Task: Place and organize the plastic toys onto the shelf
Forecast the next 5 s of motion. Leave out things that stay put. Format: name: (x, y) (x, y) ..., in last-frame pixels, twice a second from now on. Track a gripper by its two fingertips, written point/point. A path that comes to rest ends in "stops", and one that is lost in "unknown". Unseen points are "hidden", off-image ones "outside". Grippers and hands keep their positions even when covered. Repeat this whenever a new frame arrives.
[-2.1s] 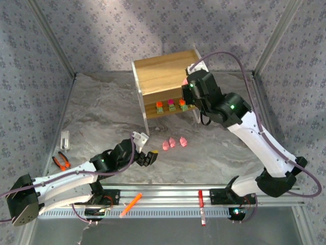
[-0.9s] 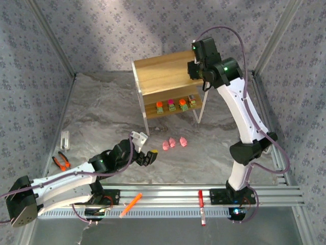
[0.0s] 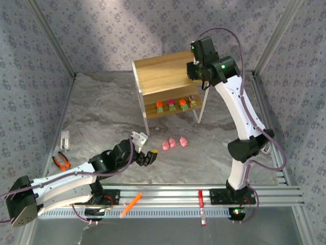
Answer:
robot's left gripper: (143, 141)/(156, 151) (143, 141)/(156, 151) (143, 142)/(156, 151) (143, 142)/(156, 151) (143, 142)/(156, 151) (143, 142)/(156, 151) (145, 145)/(157, 155) (148, 146)/(160, 156) stops
robot's right gripper: (192, 70)/(199, 70) (191, 71)/(200, 70) (190, 70)/(202, 68) (191, 68)/(203, 67) (188, 69)/(201, 67) (186, 88)/(200, 84) (189, 102)/(202, 100) (188, 117)/(199, 114) (185, 130)/(195, 128) (181, 136)/(191, 135) (180, 142)/(189, 140)

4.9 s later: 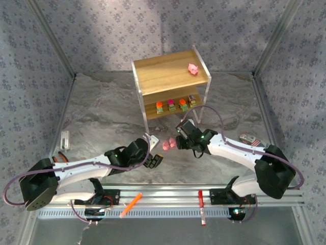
robot's right gripper: (180, 141)/(190, 140) (179, 143)/(189, 141) (179, 143)/(189, 141) (179, 143)/(189, 141) (180, 144)/(189, 142) (181, 144)/(188, 143) (181, 144)/(188, 143) (180, 143)/(186, 142) (181, 143)/(186, 142) (183, 141)/(188, 140) (183, 132)/(188, 131)

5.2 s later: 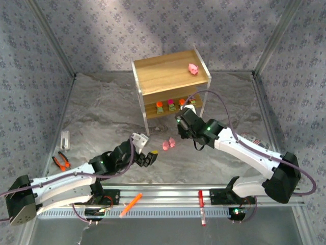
pink toy pig: hidden hidden (182, 93) (184, 77) hidden hidden hidden hidden hidden hidden hidden
robot's right gripper: (183, 127)/(188, 126) (182, 115)/(187, 114) (181, 98)/(187, 96) (183, 81)/(189, 79) (184, 76)/(190, 75) (184, 76)/(190, 75) (183, 77)/(189, 76) stops

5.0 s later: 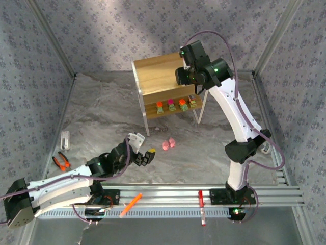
robot's left gripper: (139, 140)/(153, 149) (141, 142)/(154, 152) (144, 144)/(157, 154) (146, 145)/(159, 155) stops
robot's right gripper: (181, 76)/(190, 74) (183, 78)/(193, 76) (185, 92)/(195, 89) (186, 112)/(196, 110) (181, 125)/(190, 124) (176, 135)/(185, 133) (171, 140)/(180, 138) (169, 142)/(178, 141) stops

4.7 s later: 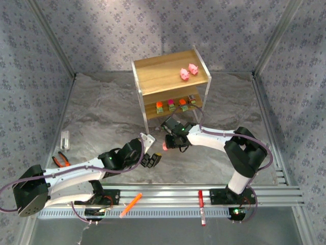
robot's right gripper: (170, 143)/(177, 142) (170, 143)/(177, 142) (171, 143)/(177, 142) (175, 144)/(181, 143) (178, 146)/(184, 145) (177, 147)/(186, 146) (175, 148)/(184, 146) (175, 147)/(184, 146) stops

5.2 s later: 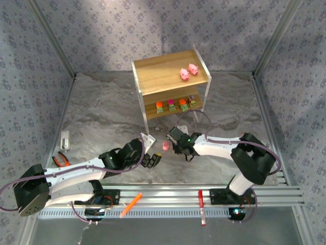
robot's left gripper: (147, 144)/(159, 154) (148, 145)/(160, 155) (146, 143)/(159, 154) (141, 140)/(155, 150) (140, 140)/(154, 150) (141, 141)/(154, 151) (143, 145)/(156, 155) stops
robot's right gripper: (178, 146)/(184, 145) (180, 142)/(185, 142) (179, 133)/(184, 132) (176, 121)/(182, 121) (171, 107)/(177, 106) (169, 94)/(175, 93) (168, 83)/(174, 81) (173, 77)/(179, 76) (172, 79)/(178, 78) stops

